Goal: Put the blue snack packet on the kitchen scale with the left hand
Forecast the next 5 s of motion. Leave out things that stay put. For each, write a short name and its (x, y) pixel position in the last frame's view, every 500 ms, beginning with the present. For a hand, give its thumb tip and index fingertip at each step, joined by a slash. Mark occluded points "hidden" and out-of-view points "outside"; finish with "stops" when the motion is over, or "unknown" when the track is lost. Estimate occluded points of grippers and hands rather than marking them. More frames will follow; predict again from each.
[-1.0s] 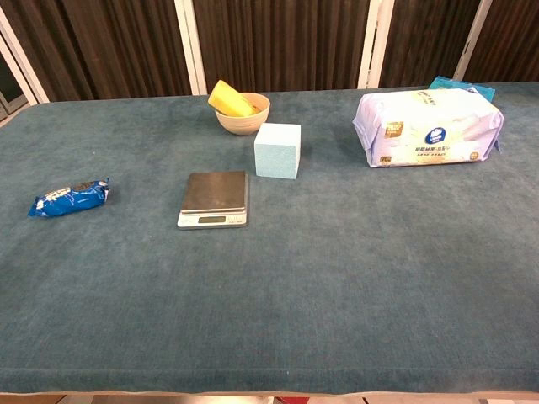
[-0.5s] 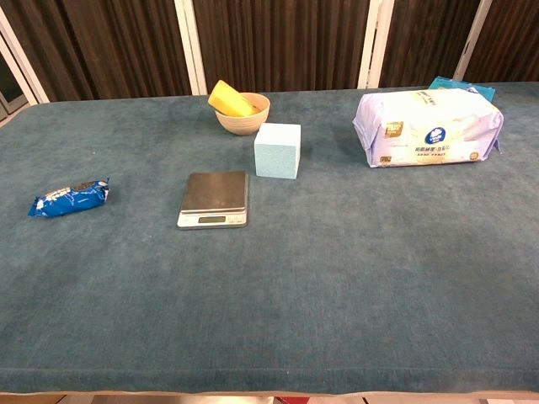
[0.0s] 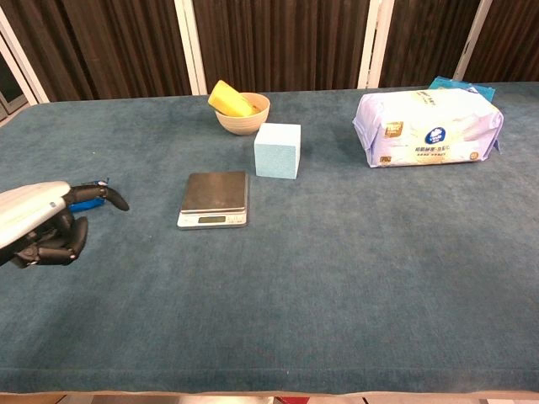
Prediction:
left robot hand: (83, 219)/(127, 209) (140, 223)/(170, 207) (154, 234)/(177, 211) (168, 238)/(189, 213) (167, 241)/(188, 219) (166, 242)/(188, 221) (164, 242)/(186, 221) (163, 245)/(186, 221) (177, 211)/(195, 144) (85, 189)/(95, 131) (65, 212)/(76, 165)

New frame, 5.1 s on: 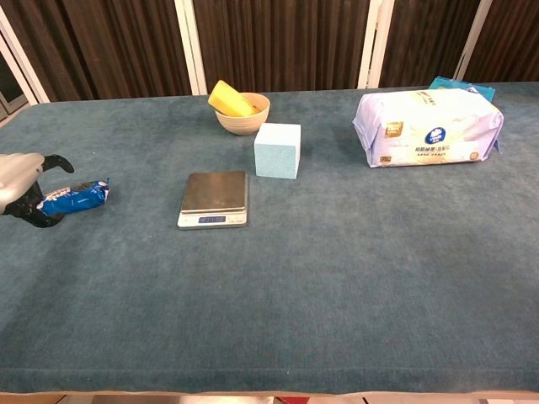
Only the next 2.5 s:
blue snack packet: (71, 199) (71, 194) (132, 169) (190, 164) (203, 175) (203, 179)
left robot hand: (61, 216)/(72, 172) (72, 210)/(77, 180) (133, 186)/(136, 157) (187, 183)/(191, 154) (198, 188)/(204, 155) (197, 179)/(204, 126)

